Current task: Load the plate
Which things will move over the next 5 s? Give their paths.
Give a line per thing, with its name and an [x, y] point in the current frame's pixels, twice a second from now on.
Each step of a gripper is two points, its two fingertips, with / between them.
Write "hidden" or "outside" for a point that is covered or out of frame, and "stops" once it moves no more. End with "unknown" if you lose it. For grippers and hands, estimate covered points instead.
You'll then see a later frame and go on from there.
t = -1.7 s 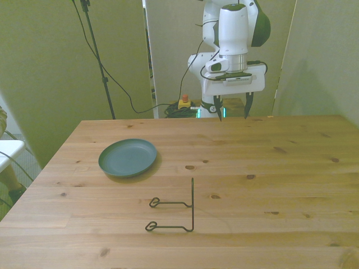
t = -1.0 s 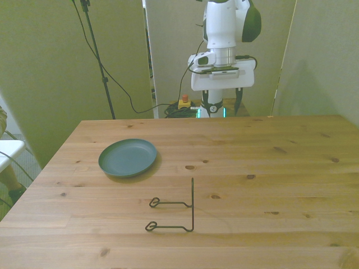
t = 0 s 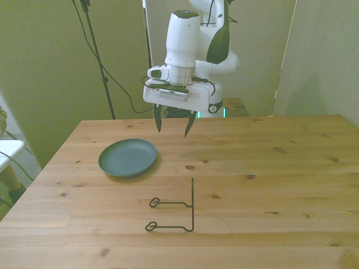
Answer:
robot gripper: [159, 132]/[185, 137] [149, 135]/[174, 141] [142, 140]/[166, 148] [147, 151]/[171, 159] [147, 156]/[171, 165] [145, 157]/[169, 167] [144, 157]/[167, 167] [145, 159]/[162, 167] [146, 161]/[156, 166] [147, 163]/[151, 166] [147, 158]/[149, 160]

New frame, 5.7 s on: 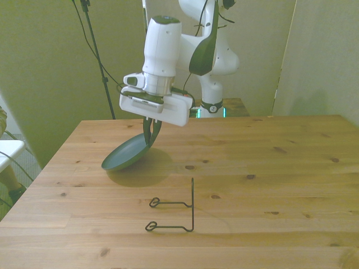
teal plate: [127, 152] [128, 129] [135, 122] [144, 126] [153, 131] [159, 138] [165, 145] [171, 151] [175, 160] [180, 166] [179, 170]
robot gripper: [148, 145]/[150, 147] [151, 114]/[153, 117] [159, 101]/[161, 104] [166, 101]/[170, 103] [172, 102]/[176, 104] [174, 107]/[179, 108] [178, 110]/[182, 111] [181, 113]/[185, 113] [184, 121]/[190, 120] [188, 126]/[194, 126] [186, 131]/[192, 130]

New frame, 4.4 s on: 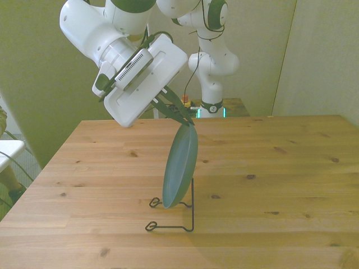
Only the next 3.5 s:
teal plate: [180, 165] [179, 170] [178, 174] [177, 178] [176, 185] [175, 189] [176, 192] [174, 194]
robot gripper: [188, 126]/[194, 125] [187, 130]/[193, 129] [185, 135]/[191, 134] [183, 139]/[190, 138] [182, 145]/[188, 145] [181, 149]/[187, 149] [182, 152]/[188, 151] [182, 155]/[188, 155]

